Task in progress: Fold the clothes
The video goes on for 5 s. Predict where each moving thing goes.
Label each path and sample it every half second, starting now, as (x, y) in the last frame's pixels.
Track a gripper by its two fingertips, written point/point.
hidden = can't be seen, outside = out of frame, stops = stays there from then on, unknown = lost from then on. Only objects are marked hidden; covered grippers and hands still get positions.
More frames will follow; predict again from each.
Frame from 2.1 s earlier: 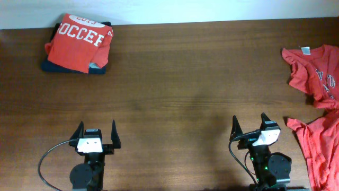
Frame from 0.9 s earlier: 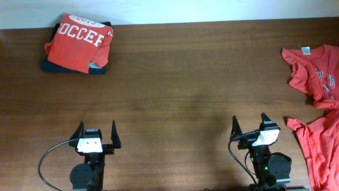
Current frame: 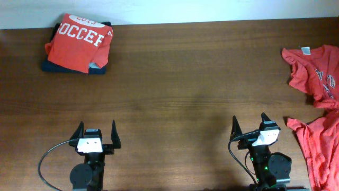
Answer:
robot's right gripper: (235, 117)/(262, 114) (235, 117)/(262, 114) (235, 117)/(262, 114) (239, 115)/(268, 113) (242, 114)/(271, 114) (246, 107)/(277, 105) (256, 48)/(289, 49) (290, 39)/(314, 45) (291, 70)/(305, 74) (288, 71)/(302, 76) (290, 80)/(293, 81)

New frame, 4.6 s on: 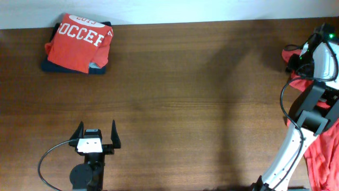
red McKinney Boyd soccer T-shirt: (323, 114) (321, 113) (311, 112) (272, 112) (232, 111) (207, 111) (205, 111) (203, 112) stops
robot's right gripper: (287, 73)/(301, 77) (289, 81)/(290, 82) (248, 76)/(249, 76) (184, 83)/(187, 82) (131, 117)/(134, 114) (112, 145)/(114, 142) (107, 130)/(113, 122) (169, 49)/(176, 46) (210, 35)/(210, 35) (199, 57)/(199, 56) (216, 50)/(216, 50)

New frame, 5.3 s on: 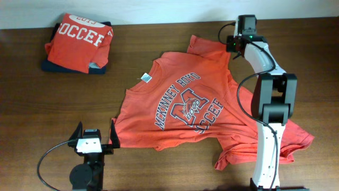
robot's right gripper: (234, 43)/(234, 43) (220, 29)/(220, 29) (193, 48)/(193, 48) (195, 52)/(195, 52) (197, 39)/(197, 39) (210, 27)/(212, 27) (224, 24)/(224, 24) (213, 55)/(214, 55) (217, 43)/(224, 43) (231, 17)/(255, 19) (269, 18)/(297, 24)

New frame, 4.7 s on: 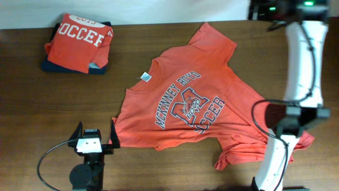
red McKinney Boyd soccer T-shirt: (203, 106) (203, 106) (203, 106) (203, 106) (203, 106) (203, 106) (202, 105) (191, 101) (178, 95) stops
robot's left gripper: (81, 123)/(110, 121) (80, 122)/(109, 119) (84, 106)/(115, 110) (109, 46)/(137, 54) (148, 54)/(167, 63) (157, 54)/(168, 59) (159, 60)/(161, 61) (151, 59)/(151, 59) (127, 58)/(128, 58) (113, 50)/(135, 52) (111, 20)/(140, 24)
robot's right gripper: (253, 10)/(281, 14) (270, 18)/(297, 24) (270, 18)/(297, 24) (269, 19)/(297, 24) (269, 19)/(297, 24) (269, 19)/(297, 24) (269, 19)/(297, 24) (269, 19)/(297, 24) (269, 19)/(297, 24) (269, 19)/(297, 24) (267, 17)/(294, 25)

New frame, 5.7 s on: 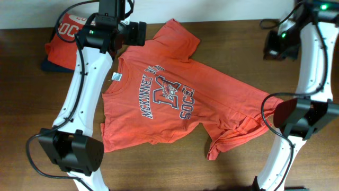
red McKinney Boyd soccer T-shirt: (176, 95) (176, 95) (176, 95) (176, 95) (179, 95) (184, 94) (187, 94) stops
robot's right gripper: (262, 60)/(262, 60) (246, 96)/(246, 96) (249, 92)/(249, 92) (249, 93)/(249, 93) (256, 81)/(256, 81) (272, 74)/(272, 74) (295, 63)/(295, 63) (285, 88)/(285, 88) (282, 88)/(282, 88) (288, 72)/(289, 73) (295, 53)/(298, 54)

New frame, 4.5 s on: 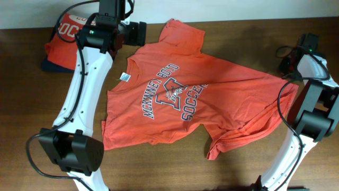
robot's right gripper: (288, 72)/(289, 73) (295, 53)/(298, 54) (308, 50)/(308, 50) (291, 63)/(291, 63) (227, 127)/(227, 127) (221, 137)/(227, 139) (212, 145)/(219, 149) (204, 147)/(213, 151) (205, 148)/(214, 152) (213, 157)/(213, 157) (224, 159)/(224, 159)

